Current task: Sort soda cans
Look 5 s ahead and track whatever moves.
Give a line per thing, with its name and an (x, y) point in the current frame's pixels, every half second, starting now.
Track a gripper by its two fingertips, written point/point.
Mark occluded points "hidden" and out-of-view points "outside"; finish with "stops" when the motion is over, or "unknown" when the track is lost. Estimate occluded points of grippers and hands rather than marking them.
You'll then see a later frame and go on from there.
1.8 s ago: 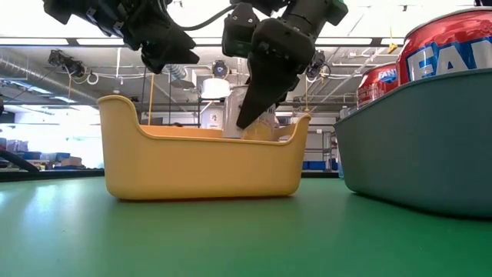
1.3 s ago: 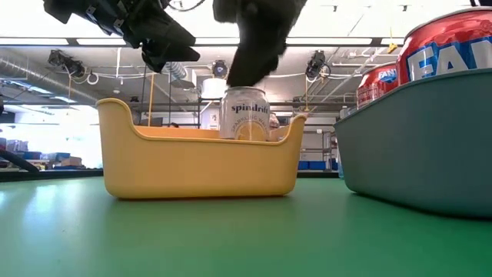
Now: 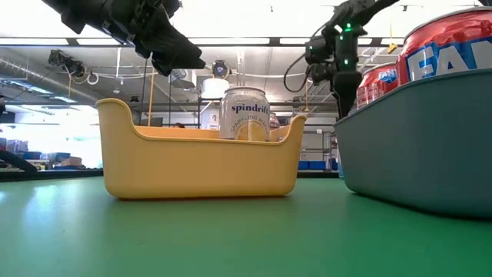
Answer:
yellow plastic bin: (201, 157) (201, 157) (201, 157) (201, 157) (201, 157) (200, 156) (198, 155) (192, 157) (190, 157) (188, 157) (198, 156)
white Spindrift can: (351, 150) (339, 136) (327, 121) (306, 101) (251, 56) (210, 45) (199, 98) (193, 128) (184, 133) (175, 138) (177, 136)
robot's left gripper: (204, 66)/(200, 55) (203, 68)/(199, 58) (204, 67)/(200, 57) (196, 46)/(191, 32) (179, 50)/(176, 39) (177, 57)/(175, 47) (157, 67)/(156, 58) (145, 101)/(145, 93) (147, 111)/(145, 101) (157, 120)/(156, 113) (165, 141)/(163, 135)
robot's right gripper: (344, 118)/(342, 119) (352, 142)/(348, 141) (352, 150)/(350, 149) (309, 87)/(306, 90) outside/(257, 16) (212, 29)/(211, 47) (207, 88)/(204, 100) (198, 111)/(197, 119) (184, 121)/(185, 125) (197, 61)/(195, 70) (225, 69)/(225, 69)

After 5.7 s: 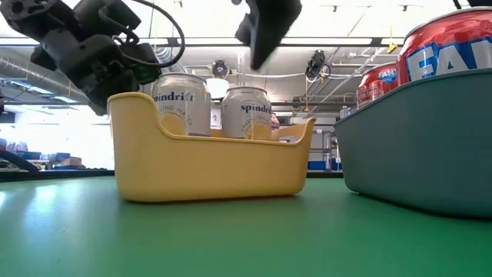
white Spindrift can: (181, 134) (187, 132) (193, 131) stops
robot's left gripper: (159, 142)/(152, 131) (162, 149)/(155, 136) (171, 119)/(166, 103) (161, 70)/(164, 64) (145, 88)/(145, 88) (140, 114)/(148, 115) (136, 123)/(148, 122) (138, 133)/(150, 131) (139, 135)/(152, 133) (140, 138)/(153, 135) (143, 138)/(155, 134)
robot's right gripper: (260, 66)/(260, 66) (266, 133)/(266, 133) (274, 64)/(274, 64) (282, 55)/(282, 55) (284, 85)/(284, 85) (288, 87)/(288, 87) (293, 88)/(293, 88) (299, 90)/(299, 90) (302, 92)/(302, 92) stops

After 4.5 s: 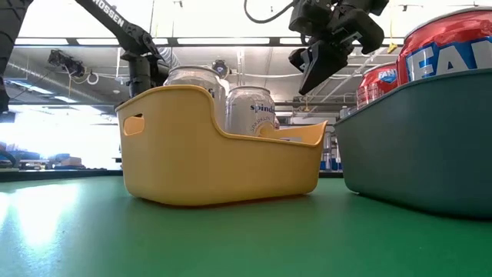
white Spindrift can: (194, 131) (194, 131) (194, 131) (194, 131) (194, 131) (194, 131) (194, 131) (194, 131) (194, 131) (192, 130) (180, 129)
white Spindrift can: hidden hidden hidden hidden hidden hidden hidden (203, 40) (233, 17) (243, 34) (235, 64)
robot's left gripper: (140, 138)/(153, 135) (143, 138)/(155, 134) (140, 137)/(152, 134) (136, 142)/(150, 139) (146, 146)/(159, 144) (139, 136)/(149, 133) (166, 90)/(175, 85) (201, 37)/(205, 21) outside (247, 36)/outside (244, 55)/(228, 20)
robot's right gripper: (304, 92)/(304, 92) (305, 93)/(305, 93) (306, 94)/(306, 94) (308, 94)/(308, 94) (309, 95)/(309, 95) (309, 95)/(309, 95) (314, 74)/(314, 74) (327, 50)/(327, 50) (329, 54)/(329, 54) (332, 56)/(332, 56) (334, 57)/(334, 57)

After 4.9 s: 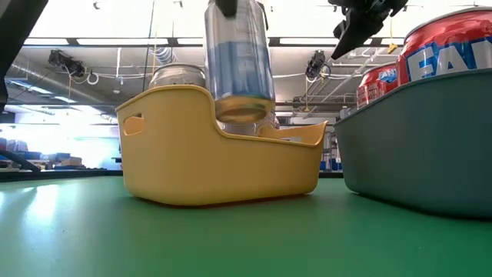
yellow plastic bin: (220, 152) (215, 152) (206, 154) (193, 156) (191, 156) (191, 156) (191, 156) (191, 156) (191, 156) (191, 156) (197, 157)
white Spindrift can: (250, 138) (248, 138) (244, 138) (240, 138) stops
white Spindrift can: (183, 129) (166, 130) (153, 132) (145, 135) (144, 135) (144, 135) (144, 135) (144, 135) (144, 135) (144, 135) (150, 136)
white Spindrift can: (238, 58) (224, 85) (206, 115) (187, 126) (182, 128) (182, 129) (182, 129) (182, 129) (182, 129) (182, 129) (189, 129)
robot's left gripper: (243, 54)/(227, 18) (233, 69)/(214, 37) (214, 103)/(192, 81) (197, 114)/(175, 96) (187, 112)/(156, 87) (215, 53)/(194, 23) (195, 77)/(192, 75) (221, 14)/(221, 14) (171, 60)/(171, 60) (106, 106)/(106, 106) (87, 123)/(87, 123)
robot's right gripper: (334, 57)/(334, 57) (336, 59)/(336, 59) (337, 59)/(337, 59) (338, 59)/(338, 59) (338, 59)/(338, 59) (336, 59)/(336, 59) (321, 61)/(321, 61) (312, 55)/(312, 55) (285, 48)/(285, 48) (282, 106)/(282, 106) (272, 122)/(272, 122)

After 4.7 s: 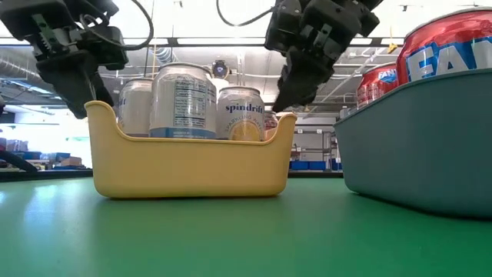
yellow plastic bin: (191, 156) (202, 157) (213, 157) (223, 158) (228, 158) (234, 158) (242, 158) (247, 158) (252, 159) stops
white Spindrift can: (239, 138) (237, 138) (235, 138) (235, 139) (246, 140) (248, 141) (254, 141) (254, 141) (261, 142) (265, 142) (266, 142)
white Spindrift can: (144, 135) (154, 136) (164, 137) (173, 137) (179, 138) (184, 138) (194, 139) (195, 139) (202, 140) (207, 141) (208, 142)
white Spindrift can: (182, 129) (194, 130) (205, 131) (215, 132) (218, 132) (222, 133) (230, 134) (218, 129) (231, 133) (240, 135) (240, 135)
robot's left gripper: (91, 110)/(91, 110) (93, 124)/(93, 124) (107, 153)/(107, 153) (136, 155)/(136, 155) (142, 155)/(142, 155) (148, 160)/(148, 160) (159, 157)/(159, 157) (169, 153)/(169, 153) (174, 148)/(174, 148) (180, 141)/(180, 141) (181, 141)/(181, 141)
robot's right gripper: (277, 109)/(277, 109) (266, 115)/(266, 116) (259, 125)/(259, 125) (260, 126)/(260, 126) (273, 143)/(273, 143) (273, 135)/(273, 135) (263, 113)/(263, 113) (249, 132)/(249, 132) (265, 99)/(265, 99) (250, 50)/(250, 70) (241, 76)/(237, 95)

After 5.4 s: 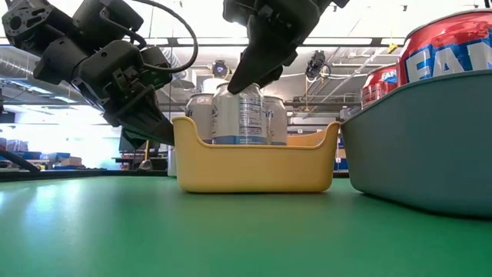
robot's right gripper: (235, 96)/(232, 106) (229, 89)/(228, 100) (221, 86)/(223, 96) (231, 99)/(233, 109) (219, 52)/(220, 69) (236, 61)/(241, 68) (235, 109)/(245, 113) (233, 133)/(245, 135) (234, 134)/(244, 137) (231, 144)/(241, 145) (234, 85)/(242, 90)

